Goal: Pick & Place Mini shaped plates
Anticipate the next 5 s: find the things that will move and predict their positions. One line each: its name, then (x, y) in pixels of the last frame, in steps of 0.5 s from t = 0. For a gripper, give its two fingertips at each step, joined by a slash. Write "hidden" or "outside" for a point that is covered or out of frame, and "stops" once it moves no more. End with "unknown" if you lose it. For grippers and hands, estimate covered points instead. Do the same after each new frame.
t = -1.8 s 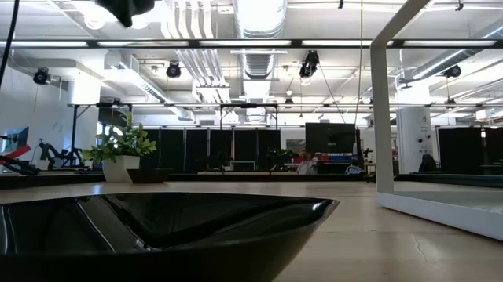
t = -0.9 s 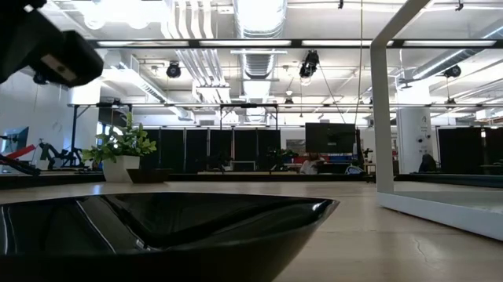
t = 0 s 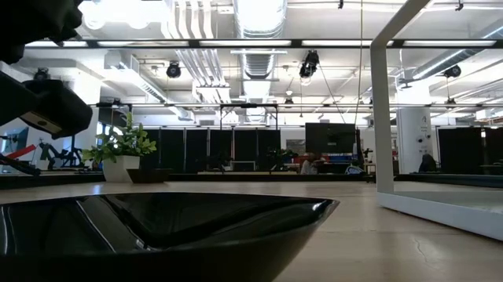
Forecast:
black square mini dish: hidden hidden hidden hidden (118, 78) (203, 52) (245, 28) (258, 13) (270, 5) stops
robot's left gripper: outside outside outside outside (126, 57)/(126, 57) (203, 40)/(203, 40) (226, 12)/(226, 12) (241, 3)/(241, 3) outside stops
robot's right gripper: outside outside outside outside outside outside outside outside (298, 1)/(300, 2) stops

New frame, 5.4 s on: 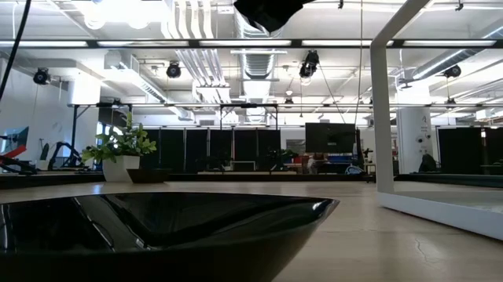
black square mini dish: (270, 5) (272, 7) (279, 5) (353, 2) hidden hidden hidden hidden hidden hidden hidden
robot's right gripper: (296, 4)/(296, 4) (297, 5)/(297, 5) (301, 5)/(301, 5) (366, 4)/(366, 4) outside outside outside outside outside outside outside

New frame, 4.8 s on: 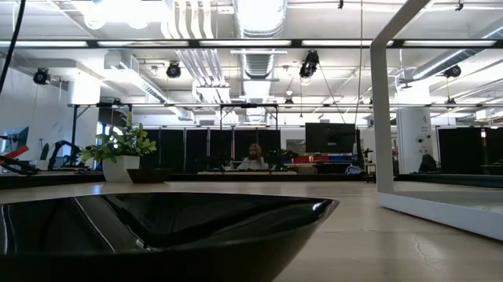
robot's left gripper: outside outside outside outside outside outside outside (194, 46)/(186, 29) (182, 75)/(170, 57) (199, 106)/(188, 88) (216, 149)/(197, 126)

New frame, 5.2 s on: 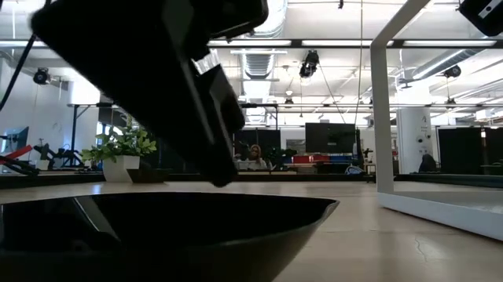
glossy black rounded mini dish: (153, 239) (148, 213) (160, 241) (169, 246) (151, 215) (133, 184) (193, 69) (249, 54) (288, 39) (301, 30) (312, 28)
robot's left gripper: (227, 164)/(208, 140) (199, 191)/(178, 176) (197, 192)/(181, 174) (197, 189)/(184, 164) (192, 206)/(180, 182) (179, 204)/(179, 204) (218, 96)/(218, 96) (257, 59)/(257, 59) (269, 31)/(269, 31) (278, 26)/(278, 26) (295, 24)/(295, 24)
robot's right gripper: outside outside outside outside outside outside outside outside outside/(409, 3) (379, 11)/(382, 16) (347, 14)/(350, 19)

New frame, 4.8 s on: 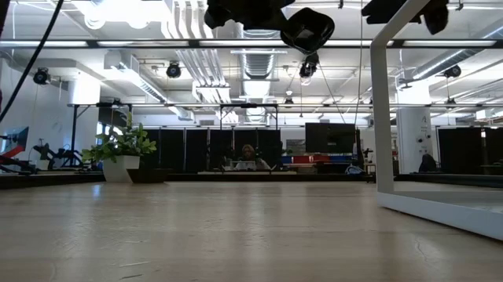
glossy black rounded mini dish: (307, 31) (318, 25) (322, 21) (323, 17) (324, 13) (330, 14) (419, 20) hidden hidden hidden hidden
robot's left gripper: (284, 25)/(284, 25) (296, 18)/(296, 18) (299, 12)/(299, 12) (300, 12)/(300, 12) (297, 13)/(304, 10) outside outside outside outside outside outside
robot's right gripper: (363, 15)/(367, 21) (344, 13)/(347, 18) (343, 16)/(345, 19) (344, 18)/(344, 18) (344, 17)/(344, 17) (344, 18)/(344, 18) (402, 24)/(402, 24) outside outside outside outside

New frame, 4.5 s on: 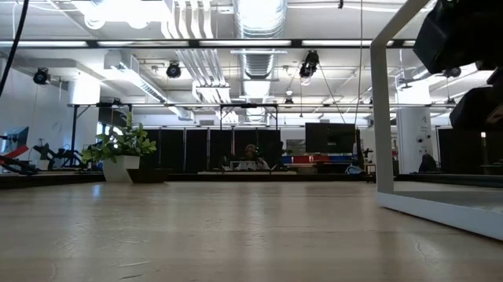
robot's left gripper: outside outside outside (129, 27)/(120, 17) outside outside outside outside outside outside outside

